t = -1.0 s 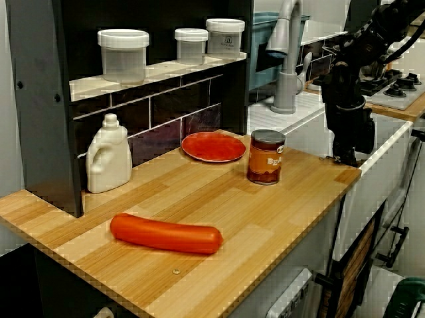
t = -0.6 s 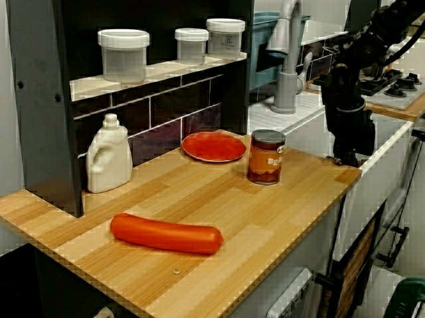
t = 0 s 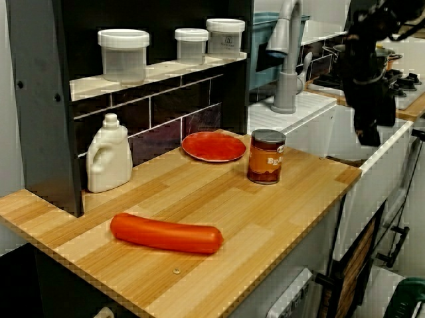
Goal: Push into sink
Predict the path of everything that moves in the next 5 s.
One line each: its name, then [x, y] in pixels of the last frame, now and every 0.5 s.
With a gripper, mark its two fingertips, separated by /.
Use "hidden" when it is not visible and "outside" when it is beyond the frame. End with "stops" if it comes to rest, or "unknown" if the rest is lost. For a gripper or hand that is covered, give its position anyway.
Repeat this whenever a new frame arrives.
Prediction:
orange can of beans: [266, 157] [266, 157] [266, 157] [266, 157] [266, 157] [266, 157] [266, 157] [266, 157] [266, 157] [272, 152] [279, 147]
black robot gripper: [371, 145]/[386, 126] [343, 132]/[365, 116] [315, 119]/[343, 106] [294, 142]/[324, 129] [272, 165]/[305, 153] [251, 189]/[287, 176] [230, 187]/[273, 182] [232, 189]/[262, 186] [234, 191]/[251, 190] [265, 184]/[277, 183] [295, 177]/[303, 176]

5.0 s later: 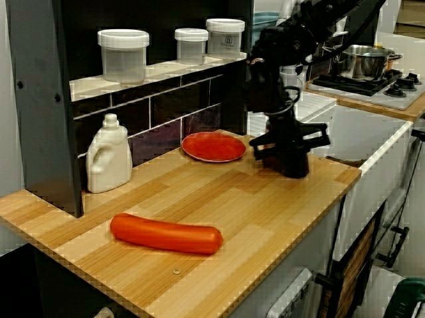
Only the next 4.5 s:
black robot gripper: [295, 177]/[303, 176] [300, 169]/[309, 167] [314, 164]/[323, 161] [337, 162]/[345, 159] [345, 151]/[353, 148] [352, 144]/[360, 141] [359, 139]/[366, 137] [363, 136]/[371, 134] [356, 144]/[371, 137] [351, 150]/[372, 140]

